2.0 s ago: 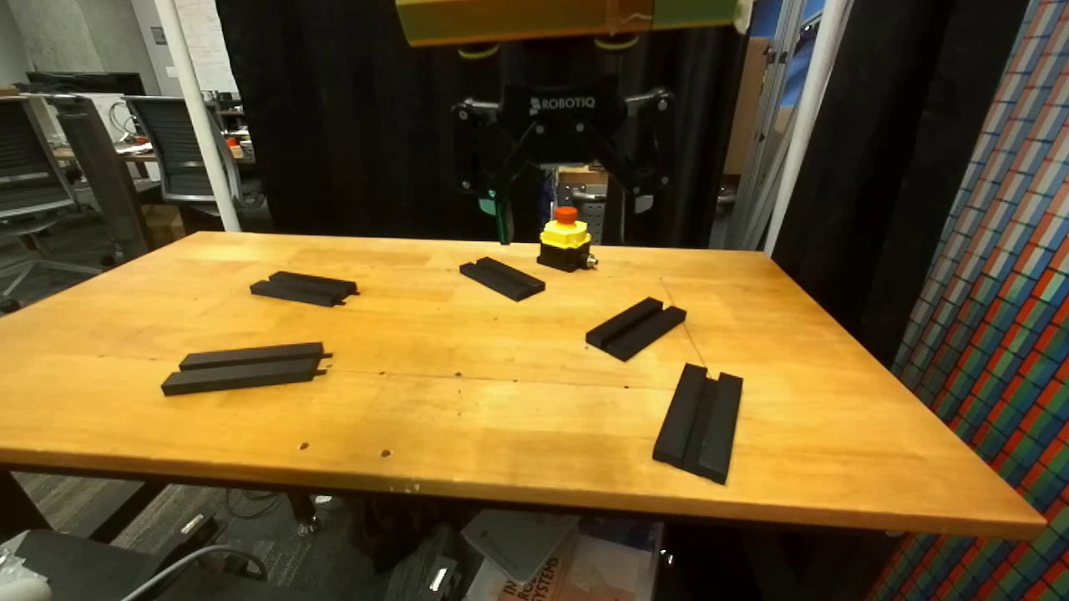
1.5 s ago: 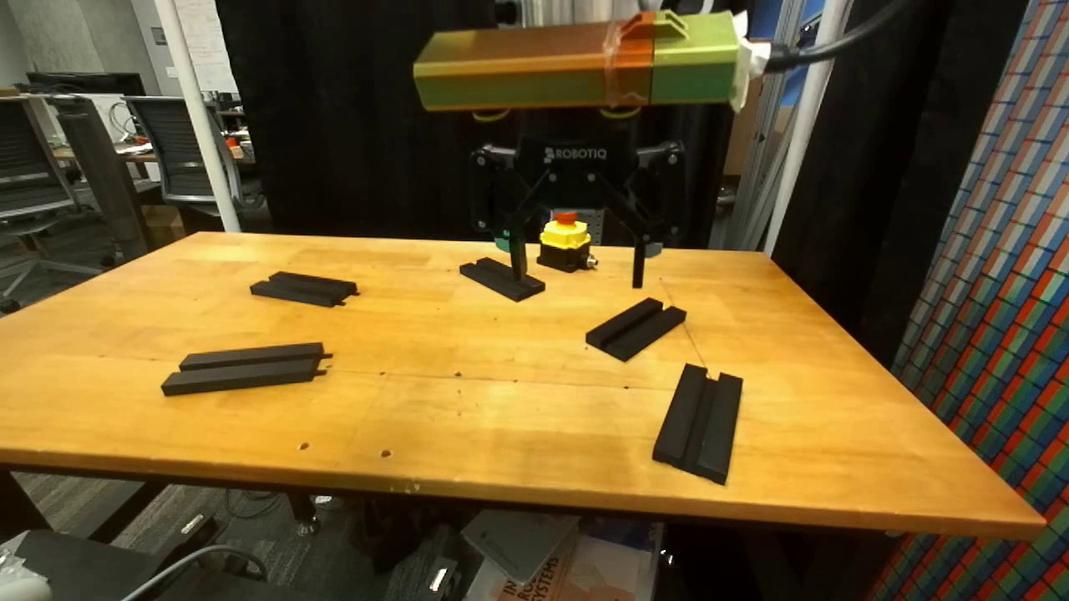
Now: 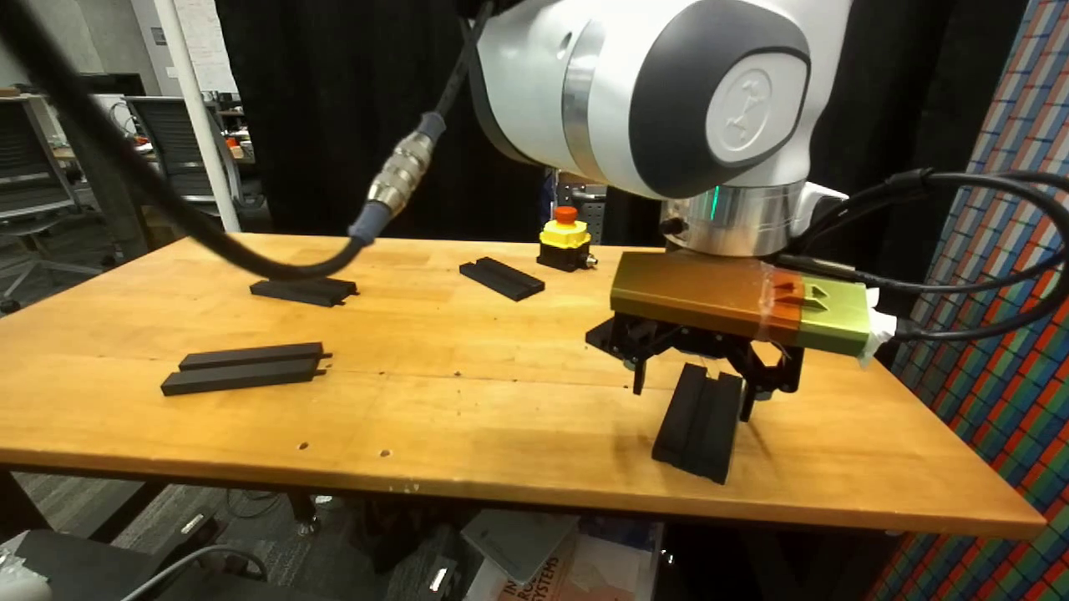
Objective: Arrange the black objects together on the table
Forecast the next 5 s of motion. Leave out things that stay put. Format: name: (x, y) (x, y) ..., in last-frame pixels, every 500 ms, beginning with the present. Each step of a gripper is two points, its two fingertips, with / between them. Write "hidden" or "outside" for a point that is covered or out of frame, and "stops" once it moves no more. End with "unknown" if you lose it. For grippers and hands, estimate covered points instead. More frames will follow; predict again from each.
black grooved rail piece: (700, 422) (700, 422) (697, 421) (689, 419) (630, 412) (526, 401) (447, 390) (429, 383) (421, 376) (413, 369) (411, 367)
gripper: (743, 414)/(645, 392) (745, 440)/(654, 415) (742, 446)/(669, 426) (735, 437)/(666, 421) (677, 427)/(613, 413) (564, 418)/(507, 404) (478, 402)/(424, 391) (464, 397)/(411, 386) (452, 391)/(384, 377) (442, 352)/(377, 338) (513, 295)/(450, 279)

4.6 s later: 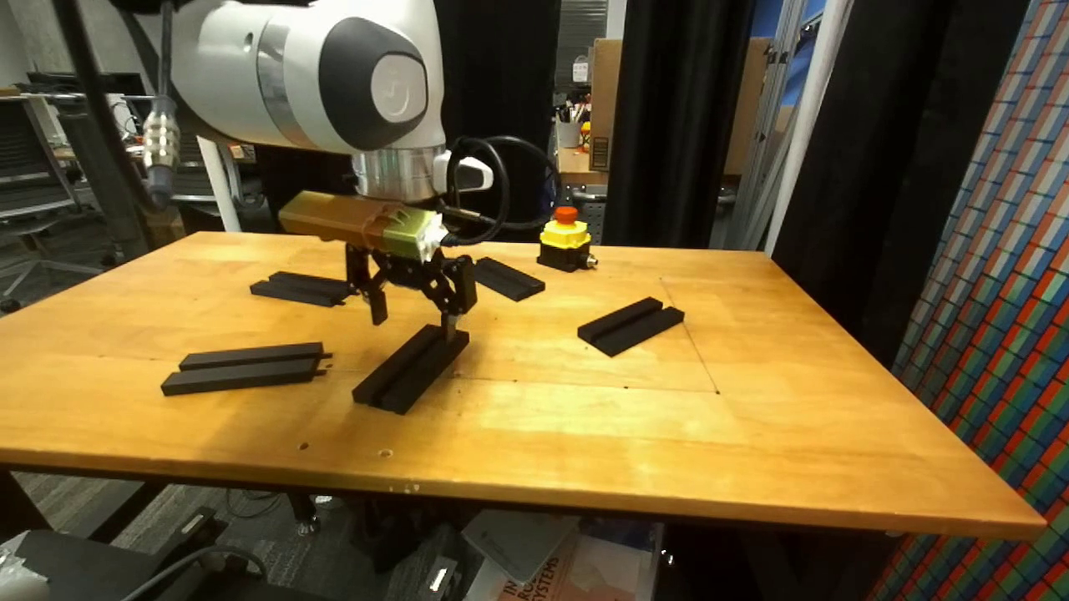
gripper: (449, 337)/(385, 323) (535, 292)/(472, 275) (612, 306)/(550, 286) (633, 330)/(577, 308) (660, 336)/(605, 314) (667, 338)/(612, 316) (666, 336)/(612, 314) (661, 334)/(608, 312) (653, 334)/(600, 312) (648, 341)/(597, 319) (640, 343)/(601, 325)

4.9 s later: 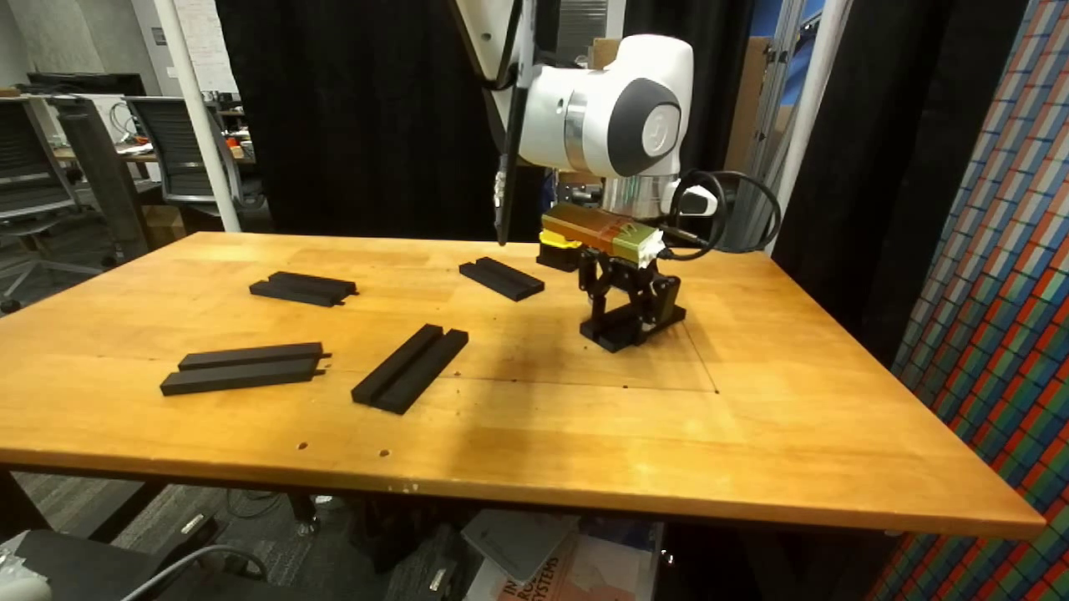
black grooved rail piece: (633, 324) (594, 327) (555, 331) (486, 334) (418, 338) (394, 344) (400, 353) (405, 360) stops
gripper: (640, 343)/(601, 325) (620, 350)/(580, 332) (562, 349)/(520, 334) (474, 353)/(429, 340) (410, 358)/(362, 348) (407, 357)/(358, 350) (416, 370)/(365, 364) (421, 378)/(370, 372) stops

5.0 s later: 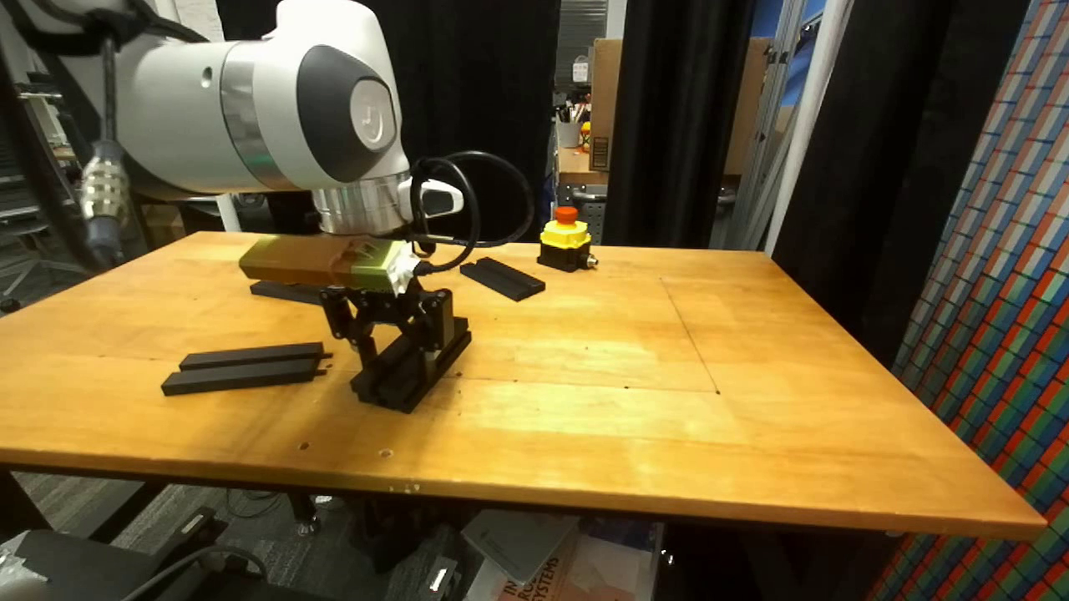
black grooved rail piece: (503, 279) (503, 279) (503, 279) (503, 279) (503, 279) (503, 279) (503, 279) (504, 279) (508, 277) (506, 276) (481, 275)
gripper: (428, 375)/(377, 370) (434, 374)/(376, 369) (442, 367)/(374, 361) (450, 300)/(382, 301) (469, 246)/(406, 261) (494, 249)/(443, 268) (529, 263)/(485, 282) (544, 275)/(503, 293) (543, 278)/(508, 293) (538, 280)/(508, 293) (518, 284)/(483, 296)

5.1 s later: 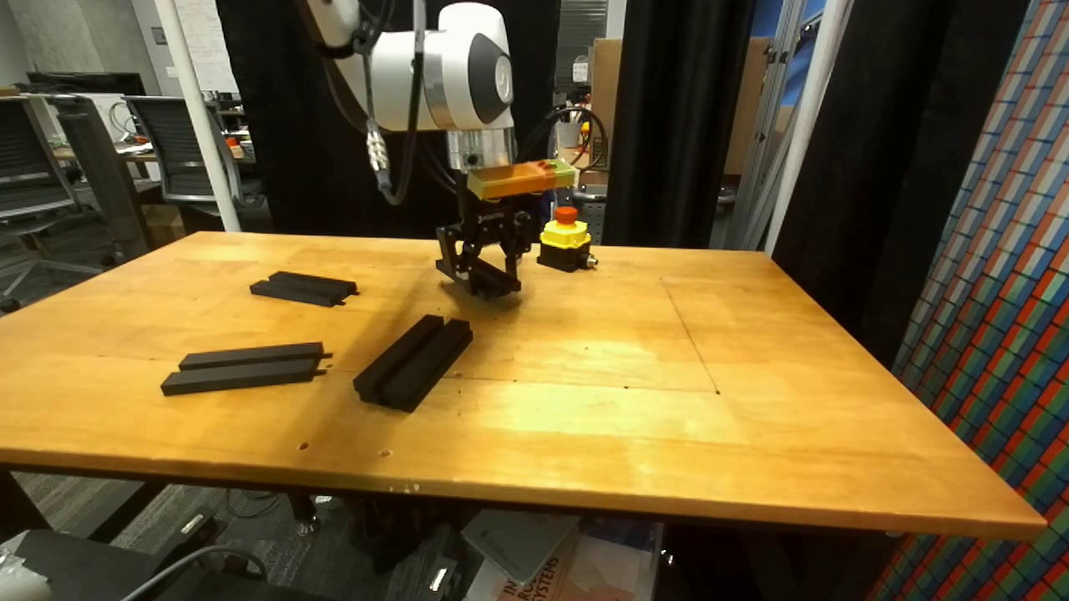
black grooved rail piece: (478, 275) (432, 273) (409, 293) (391, 319) (393, 328) (399, 333) (405, 338) (409, 348) stops
gripper: (512, 283)/(477, 295) (464, 283)/(414, 288) (420, 310)/(364, 308) (405, 347)/(351, 341) (412, 344)/(362, 333) (411, 355)/(364, 343) (413, 363)/(366, 350) (418, 373)/(371, 360) stops

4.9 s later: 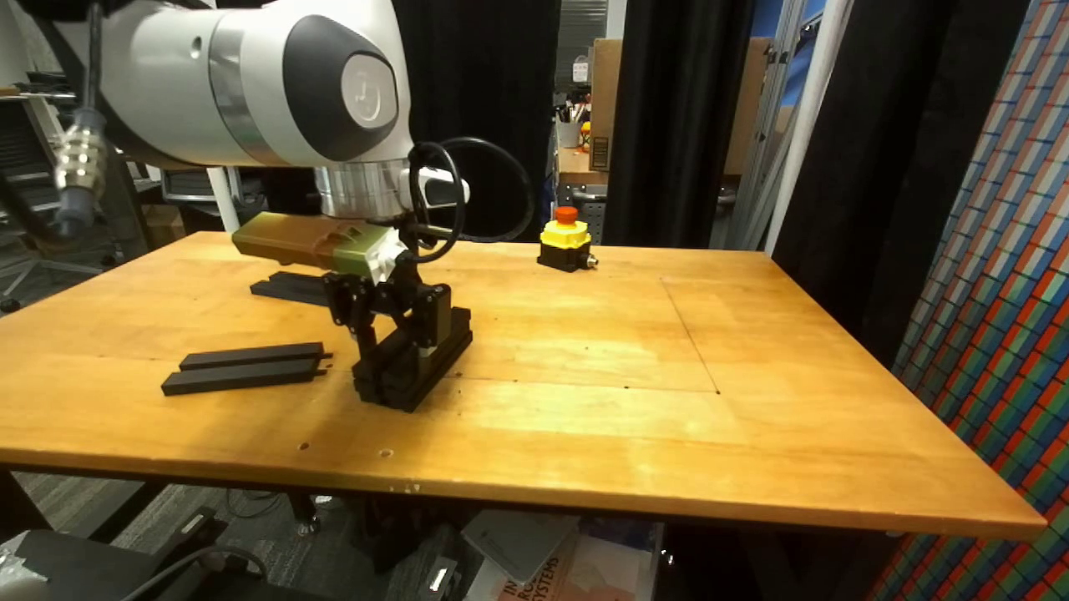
gripper: (423, 371)/(375, 361) (424, 372)/(375, 363) (431, 370)/(366, 357) (424, 351)/(356, 344) (367, 303)/(294, 312) (337, 283)/(269, 288) (314, 303)/(266, 292) (260, 345)/(242, 317) (211, 377)/(228, 333) (215, 380)/(249, 333) (191, 387)/(222, 341)

